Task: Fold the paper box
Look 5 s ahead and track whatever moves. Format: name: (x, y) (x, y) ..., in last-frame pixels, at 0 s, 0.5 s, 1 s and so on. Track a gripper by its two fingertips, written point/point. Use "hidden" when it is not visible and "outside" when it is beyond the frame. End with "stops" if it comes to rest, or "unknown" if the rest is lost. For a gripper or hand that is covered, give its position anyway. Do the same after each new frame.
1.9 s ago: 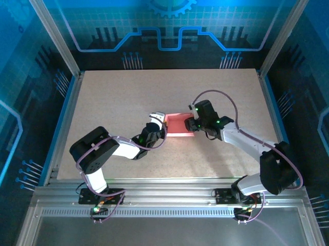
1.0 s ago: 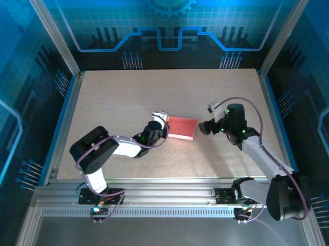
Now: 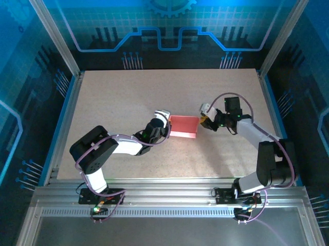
robot's right gripper: (200, 122)/(201, 118) (199, 120)/(199, 120) (195, 122)/(196, 122) (195, 123)/(196, 123) (196, 121)/(196, 121) (195, 124)/(196, 124) (194, 130)/(194, 130) (187, 137)/(195, 137) (185, 142)/(201, 143) (189, 147)/(206, 145) (210, 133)/(227, 135)

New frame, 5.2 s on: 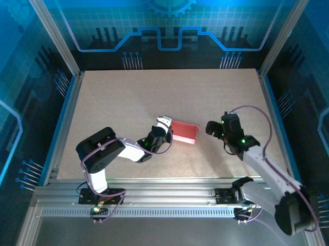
robot's left gripper: (169, 124)/(169, 124) (168, 125)/(169, 125) (162, 129)/(171, 133) (163, 135)/(176, 146) (154, 126)/(168, 127) (161, 133)/(170, 131) (165, 131)/(171, 129) (165, 129)/(170, 127) (161, 124)/(175, 122) (169, 105)/(182, 107) (175, 114)/(184, 114)
robot's right gripper: (211, 125)/(226, 130) (192, 118)/(207, 122) (189, 128)/(203, 131) (188, 128)/(202, 132) (184, 124)/(200, 126) (184, 127)/(195, 129) (186, 127)/(193, 128) (185, 124)/(192, 125) (185, 119)/(199, 122) (191, 137)/(204, 142) (181, 137)/(191, 144)

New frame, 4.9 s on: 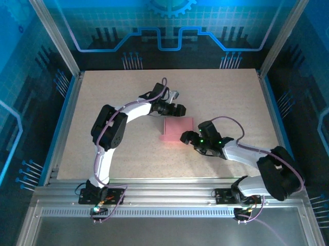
pink paper box: (179, 129) (178, 127) (179, 127) (179, 128) (179, 128) (179, 128) (178, 127) (177, 125) (175, 121) (174, 119) (173, 117)
robot's left gripper: (174, 113)/(184, 114) (167, 119)/(179, 117) (156, 112)/(168, 113) (152, 111)/(165, 114) (148, 119)/(163, 121) (164, 111)/(173, 112) (166, 120)/(172, 120) (164, 119)/(168, 119) (163, 116)/(166, 116) (160, 115)/(163, 115) (160, 115)/(162, 114)
robot's right gripper: (182, 139)/(193, 146) (184, 122)/(194, 130) (188, 127)/(195, 133) (188, 130)/(193, 135) (196, 119)/(209, 127) (191, 123)/(202, 131) (185, 128)/(194, 136) (182, 127)/(191, 135) (177, 123)/(186, 132) (175, 120)/(185, 129) (172, 117)/(180, 127)

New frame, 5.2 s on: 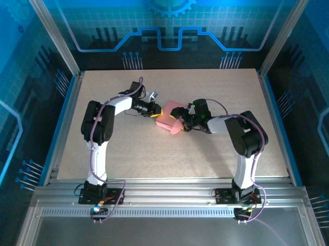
pink paper box: (172, 117) (170, 113) (173, 108) (176, 104) (177, 103) (177, 103) (176, 103) (168, 98) (171, 106) (177, 114) (178, 115)
robot's left gripper: (160, 115)/(162, 114) (157, 114)/(161, 112) (148, 109)/(159, 110) (160, 112)/(171, 128) (167, 107)/(174, 119) (173, 110)/(175, 116) (172, 110)/(175, 115) (162, 104)/(167, 110) (162, 106)/(166, 111) (167, 112)/(169, 117) (168, 113)/(169, 118)
robot's right gripper: (170, 115)/(176, 124) (170, 115)/(173, 119) (171, 113)/(174, 117) (175, 106)/(178, 111) (176, 106)/(179, 110) (176, 105)/(179, 110) (175, 104)/(181, 113) (191, 97)/(201, 107) (198, 106)/(212, 105) (197, 106)/(204, 100) (198, 105)/(202, 101)

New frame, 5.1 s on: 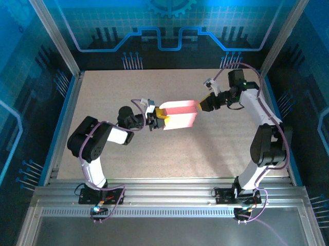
pink paper box: (178, 115) (178, 114) (175, 118) (173, 120) (174, 122) (171, 122) (171, 122) (172, 118) (172, 118) (172, 123) (172, 123)
robot's left gripper: (168, 112)/(169, 118) (168, 112)/(169, 117) (167, 114)/(169, 120) (164, 112)/(170, 124) (160, 111)/(167, 120) (160, 110)/(165, 115) (157, 110)/(164, 114) (157, 110)/(164, 113) (156, 109)/(164, 113) (153, 107)/(163, 113) (146, 109)/(159, 114)
robot's right gripper: (198, 106)/(201, 103) (198, 106)/(198, 106) (197, 110)/(197, 110) (195, 115)/(195, 115) (194, 115)/(194, 115) (192, 117)/(192, 116) (190, 117)/(191, 116) (185, 120)/(194, 109) (191, 118)/(206, 116) (183, 128)/(198, 128) (180, 116)/(194, 117)

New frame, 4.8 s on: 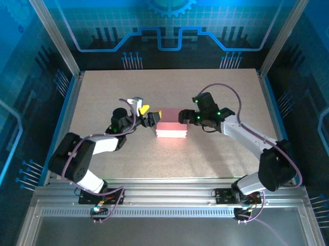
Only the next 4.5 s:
pink paper box: (172, 123) (172, 123) (171, 127) (171, 130) (170, 133) (170, 132) stops
robot's left gripper: (149, 107)/(160, 112) (147, 116)/(160, 120) (142, 123)/(157, 126) (140, 129)/(155, 131) (139, 130)/(155, 132) (141, 119)/(157, 120) (134, 113)/(151, 114) (134, 120)/(150, 121) (134, 122)/(150, 121) (141, 117)/(155, 120)
robot's right gripper: (182, 118)/(197, 119) (178, 117)/(192, 119) (176, 138)/(189, 136) (176, 144)/(191, 141) (182, 137)/(187, 136) (178, 132)/(192, 131) (188, 119)/(199, 113) (182, 114)/(185, 110) (182, 116)/(182, 115) (183, 117)/(183, 117)

